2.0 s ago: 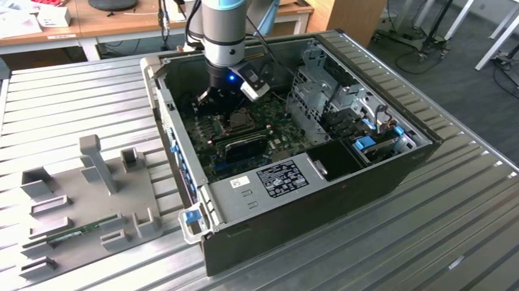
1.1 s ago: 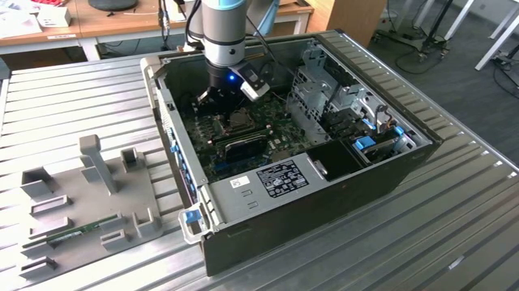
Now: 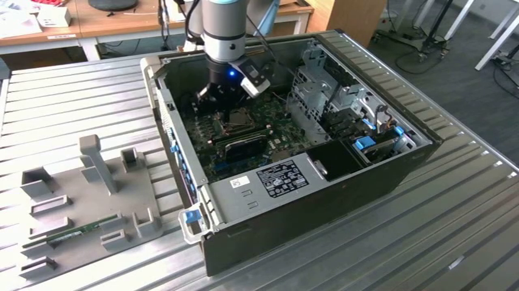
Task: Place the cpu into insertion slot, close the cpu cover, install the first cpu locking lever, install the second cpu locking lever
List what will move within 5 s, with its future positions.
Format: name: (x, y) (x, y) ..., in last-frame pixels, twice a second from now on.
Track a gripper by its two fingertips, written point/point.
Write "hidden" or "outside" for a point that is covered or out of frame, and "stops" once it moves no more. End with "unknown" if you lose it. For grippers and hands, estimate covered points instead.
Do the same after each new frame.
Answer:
gripper: (227, 121)/(227, 121) (227, 119)/(227, 119) (227, 117)/(227, 117) (227, 115)/(227, 115) (227, 114)/(227, 114) (227, 114)/(227, 114) (228, 114)/(228, 114) (231, 113)/(231, 113) (235, 112)/(235, 112) stops

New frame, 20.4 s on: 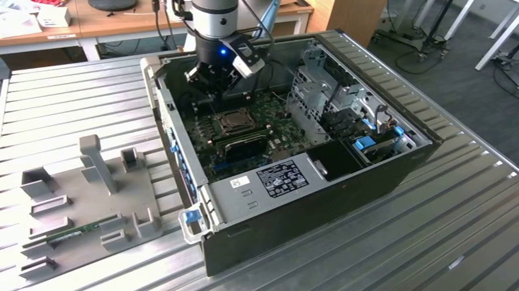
gripper: (219, 104)/(219, 104) (217, 105)/(217, 105) (216, 105)/(216, 105) (216, 105)/(216, 105) (216, 105)/(216, 105) (214, 106)/(214, 106) (212, 107)/(212, 107) stops

